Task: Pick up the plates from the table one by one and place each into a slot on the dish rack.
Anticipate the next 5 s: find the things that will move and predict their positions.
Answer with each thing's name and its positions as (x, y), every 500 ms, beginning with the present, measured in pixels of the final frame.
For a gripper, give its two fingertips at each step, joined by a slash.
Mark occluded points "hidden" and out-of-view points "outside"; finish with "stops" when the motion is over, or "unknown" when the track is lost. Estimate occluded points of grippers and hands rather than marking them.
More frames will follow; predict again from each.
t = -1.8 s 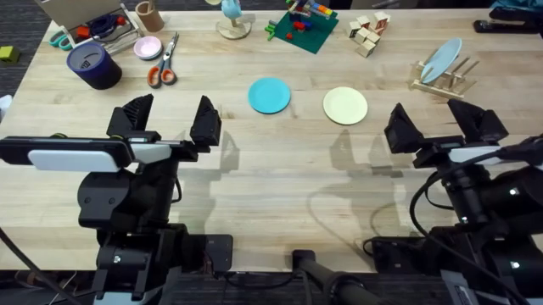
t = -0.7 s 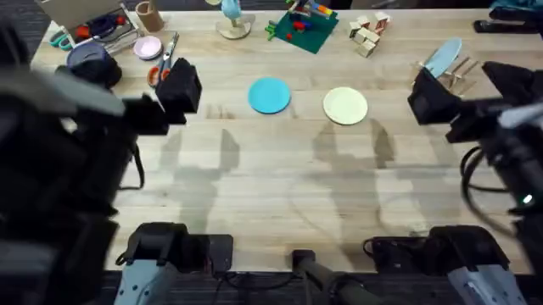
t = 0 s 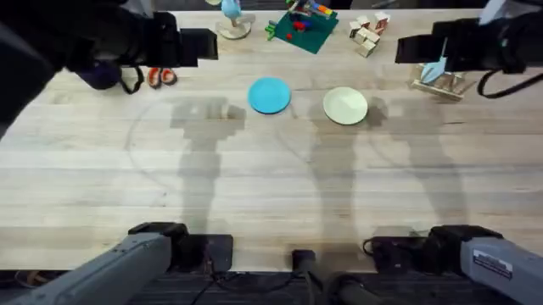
robot's left gripper: (154, 50)/(202, 50) (188, 54)/(190, 54) (234, 63)/(234, 63) (251, 80)/(251, 80) (256, 90)/(256, 90) stops
robot's right gripper: (404, 54)/(453, 52) (403, 55)/(450, 54) (403, 55)/(450, 54) (403, 55)/(450, 54) (403, 55)/(450, 54) (403, 55)/(450, 54) (392, 47)/(435, 50) (320, 51)/(352, 57) (282, 76)/(310, 85) (272, 84)/(292, 92) (279, 80)/(279, 80)

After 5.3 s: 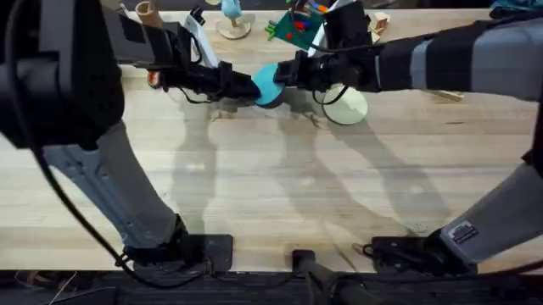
teal plate: (268, 84) (307, 62) (380, 82) (428, 95) (481, 74) (501, 55) (499, 49) (493, 46) (472, 54) (451, 63) (451, 63)
robot's left gripper: (258, 91)/(258, 91) (235, 51)/(235, 51) (232, 67)/(232, 67) (210, 58)/(254, 78) stops
robot's right gripper: (279, 80)/(279, 80) (321, 57)/(321, 57) (396, 76)/(396, 76) (446, 93)/(446, 93) (515, 59)/(515, 59) (528, 44)/(528, 44) (520, 33)/(520, 33) (514, 33)/(514, 33) (484, 45)/(484, 45) (474, 52)/(474, 52) (467, 55)/(476, 57)

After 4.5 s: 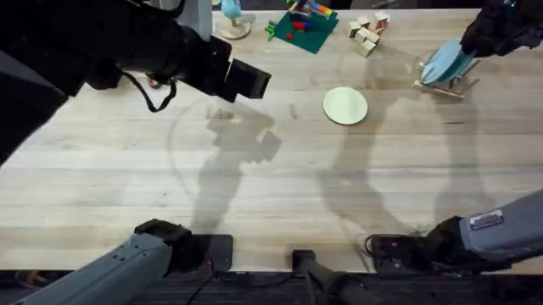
robot's left gripper: (210, 58)/(254, 78) (210, 58)/(254, 77) (210, 58)/(254, 78) (210, 56)/(255, 76) (210, 56)/(255, 76) (262, 55)/(262, 55) (314, 51)/(314, 51) (340, 83)/(340, 83) (345, 88)/(345, 88) (341, 96)/(341, 96) (338, 103)/(338, 103)
robot's right gripper: (474, 52)/(474, 52) (467, 55)/(476, 57) (505, 29)/(529, 35) (504, 46)/outside (457, 103)/(512, 118) (443, 115)/(494, 129) stops

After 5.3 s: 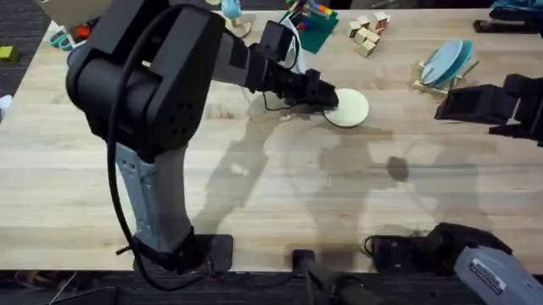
robot's right gripper: (443, 115)/(494, 129) (438, 115)/(487, 129) (438, 115)/(487, 129) (438, 115)/(487, 129) (438, 115)/(487, 129) (438, 115)/(487, 129) (438, 114)/(486, 128) (416, 111)/(455, 122) (403, 92)/(436, 106) (371, 100)/(398, 115) (356, 97)/(379, 115)

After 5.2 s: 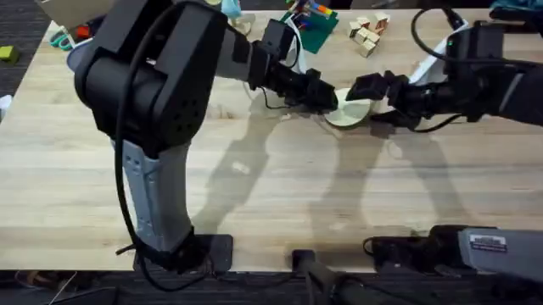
cream plate: (347, 107) (346, 107) (344, 103) (385, 102) (449, 88) (496, 73) (513, 54) (524, 32) (513, 25) (509, 31) (521, 37)
robot's left gripper: (334, 105)/(334, 105) (334, 105)/(334, 105) (329, 106)/(329, 106) (292, 100)/(292, 100) (256, 77)/(256, 77) (244, 55)/(244, 55) (220, 43)/(268, 67) stops
robot's right gripper: (350, 99)/(373, 116) (349, 104)/(357, 110) (353, 103)/(353, 103) (390, 104)/(390, 104) (471, 85)/(472, 85) (525, 65)/(525, 65) (537, 48)/(537, 48) outside (535, 11)/(536, 12) (530, 20)/(530, 20) outside

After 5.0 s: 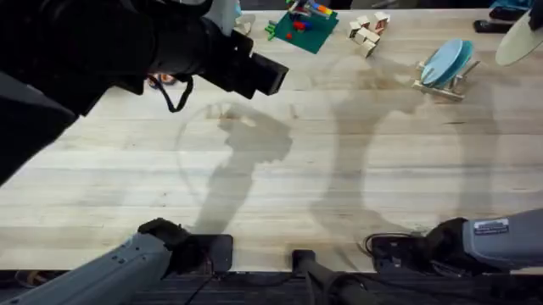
cream plate: (521, 37) (507, 45) (493, 54) (481, 59) (473, 61) (470, 60) (467, 62) (464, 64) stops
robot's right gripper: outside (530, 34)/(530, 34) (511, 43)/(512, 43) (492, 48)/(492, 48) (484, 52)/(484, 52) (485, 49)/(485, 49) (485, 49)/(485, 49) (474, 60)/(474, 60) (472, 59)/(475, 60) (471, 61)/(476, 62) (509, 29)/(527, 33)

